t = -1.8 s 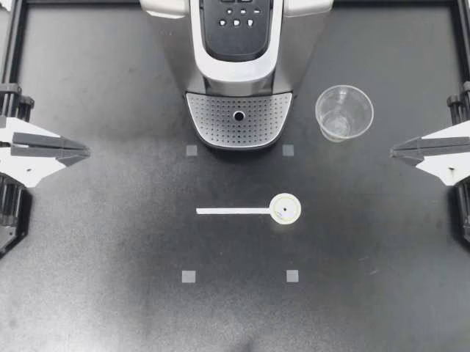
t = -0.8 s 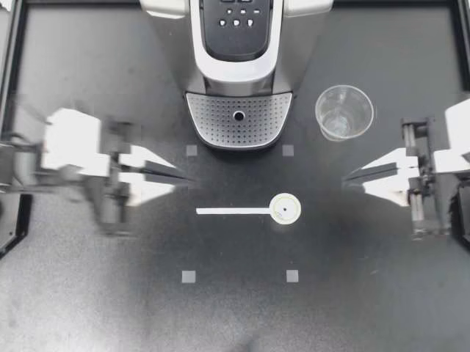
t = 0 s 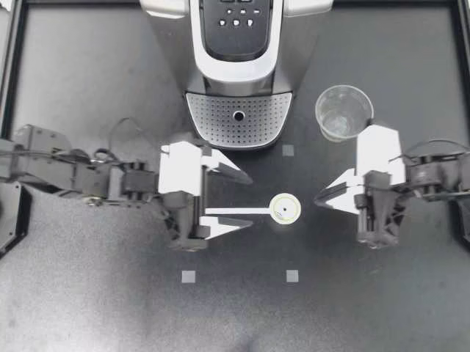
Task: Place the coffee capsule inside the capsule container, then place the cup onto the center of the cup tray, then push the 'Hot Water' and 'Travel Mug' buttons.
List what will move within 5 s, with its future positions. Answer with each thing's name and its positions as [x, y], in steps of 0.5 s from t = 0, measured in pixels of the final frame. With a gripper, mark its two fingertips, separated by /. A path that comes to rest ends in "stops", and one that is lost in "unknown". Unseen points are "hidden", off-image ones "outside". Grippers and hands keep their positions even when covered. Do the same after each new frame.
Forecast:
white coffee capsule: [285, 209] [285, 209] [285, 209] [285, 209] [285, 209] [284, 208] [277, 205] [250, 213] [233, 219] [230, 218] [227, 217]
robot's left gripper: [244, 175]/[244, 227] [260, 183]/[258, 231] [266, 184]/[264, 232] [272, 184]/[270, 231] [280, 183]/[279, 230] [284, 187]/[283, 226] [282, 189]/[282, 222] [247, 193]/[247, 229] [227, 196]/[226, 234] stops
robot's right gripper: [324, 198]/[324, 197] [317, 205]/[317, 204] [312, 207]/[312, 206] [309, 207]/[309, 206] [309, 208]/[309, 207] [308, 208]/[308, 206] [308, 207]/[308, 206] [276, 165]/[276, 164] [255, 97]/[256, 95] [262, 73]/[262, 72] [273, 18]/[273, 17]

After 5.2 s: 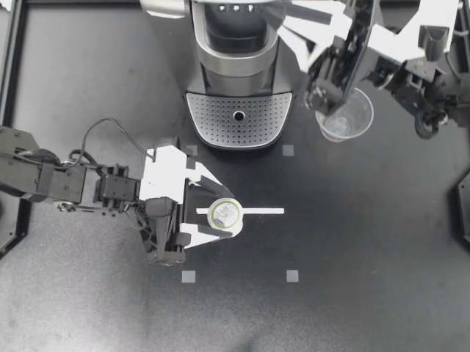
white coffee capsule: [225, 216] [228, 216] [230, 216] [235, 171] [227, 102] [225, 75] [232, 74] [236, 74] [236, 71] [236, 66] [236, 66]
coffee machine lid with silver handle: [236, 32] [236, 25] [236, 16] stops
robot's left gripper: [226, 195]/[225, 233] [228, 195]/[226, 233] [230, 194]/[229, 233] [244, 156]/[237, 203] [227, 57]/[220, 107] [229, 58]/[224, 104] [238, 53]/[232, 97] [241, 46]/[234, 104] [234, 41]/[230, 102] [228, 45]/[225, 107] [182, 107]/[182, 176]
robot's right gripper: [275, 1]/[275, 0] outside outside outside outside outside outside outside outside outside outside

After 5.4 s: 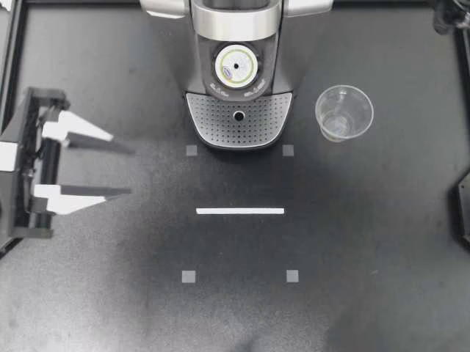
white coffee capsule: [236, 66] [236, 66] [235, 56] hidden hidden hidden hidden hidden hidden hidden hidden
coffee machine lid with silver handle: [236, 16] [236, 16] [235, 22] [235, 31] [236, 35] stops
robot's left gripper: [129, 154]/[124, 194] [121, 170]/[118, 192] [121, 169]/[118, 191] [121, 169]/[118, 191] [121, 169]/[118, 191] [122, 171]/[119, 193] [123, 174]/[120, 195] [124, 176]/[121, 197] [130, 180]/[127, 200] stops
robot's right gripper: outside outside outside outside [274, 14]/[274, 13] [301, 27]/[302, 26] [371, 92]/[371, 92] [392, 111]/[396, 111] [380, 115]/[396, 117] [367, 115]/[386, 117] [372, 117]/[377, 117]

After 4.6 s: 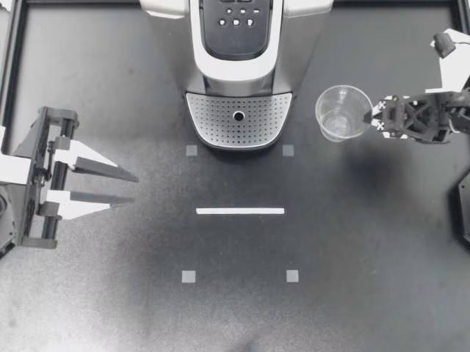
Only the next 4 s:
clear plastic cup: [344, 113] [343, 122] [322, 113] [285, 110] [253, 108] [246, 106] stops
robot's left gripper: [130, 181]/[127, 202] [130, 181]/[127, 202] [130, 181]/[127, 202] [130, 182]/[127, 202] [127, 188]/[123, 208] [124, 190]/[120, 210] [124, 189]/[119, 210] [123, 189]/[119, 210] [141, 173]/[138, 192]
robot's right gripper: [366, 116]/[384, 118] [373, 117]/[376, 117] [357, 109]/[358, 109] [311, 107]/[312, 107] [284, 101]/[285, 102] [278, 100]/[279, 100] [267, 96]/[283, 102] [283, 101]/[301, 106] [305, 139]/[313, 119]

